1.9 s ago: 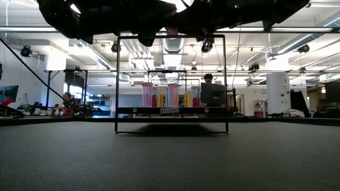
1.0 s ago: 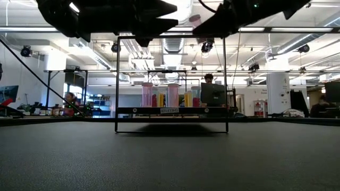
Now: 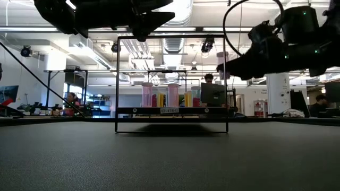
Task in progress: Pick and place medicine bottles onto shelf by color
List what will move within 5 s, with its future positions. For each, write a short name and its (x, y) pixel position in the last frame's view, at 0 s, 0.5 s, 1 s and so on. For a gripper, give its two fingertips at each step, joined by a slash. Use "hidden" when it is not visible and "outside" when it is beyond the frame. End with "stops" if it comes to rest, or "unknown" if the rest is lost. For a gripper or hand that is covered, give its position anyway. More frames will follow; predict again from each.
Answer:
pink medicine bottle: (224, 66) (212, 84) (202, 94) (198, 94) stops
left gripper: (174, 1)/(175, 15) (173, 2)/(175, 17) (172, 3)/(174, 18) (172, 4)/(174, 19) (172, 5)/(174, 20) (169, 6)/(171, 20) (158, 0)/(161, 14) (127, 0)/(134, 13) (107, 7)/(117, 20) (99, 21)/(109, 35) (91, 36)/(101, 50)
right gripper: (216, 68)/(217, 70) (205, 86)/(205, 87) (196, 96)/(196, 97) (191, 96)/(192, 97) (191, 95)/(191, 97) (193, 102)/(192, 102) (200, 92)/(198, 94) (216, 82)/(213, 85) (228, 78)/(225, 80) (235, 79)/(234, 81) (242, 81)/(243, 82)

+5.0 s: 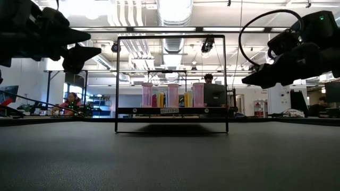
left gripper: (91, 36)/(101, 50) (92, 48)/(103, 61) (92, 44)/(102, 57) (84, 26)/(95, 37) (72, 10)/(84, 14) (65, 0)/(78, 2) (65, 0)/(79, 6) (72, 4)/(81, 14) (80, 7)/(83, 21) stops
right gripper: (242, 81)/(243, 82) (242, 83)/(243, 84) (242, 73)/(243, 74) (251, 48)/(253, 49) (267, 18)/(269, 19) (276, 0)/(278, 0) (276, 0)/(279, 0) (279, 1)/(281, 5) (280, 4)/(282, 11) (276, 8)/(277, 15) (274, 10)/(276, 17)

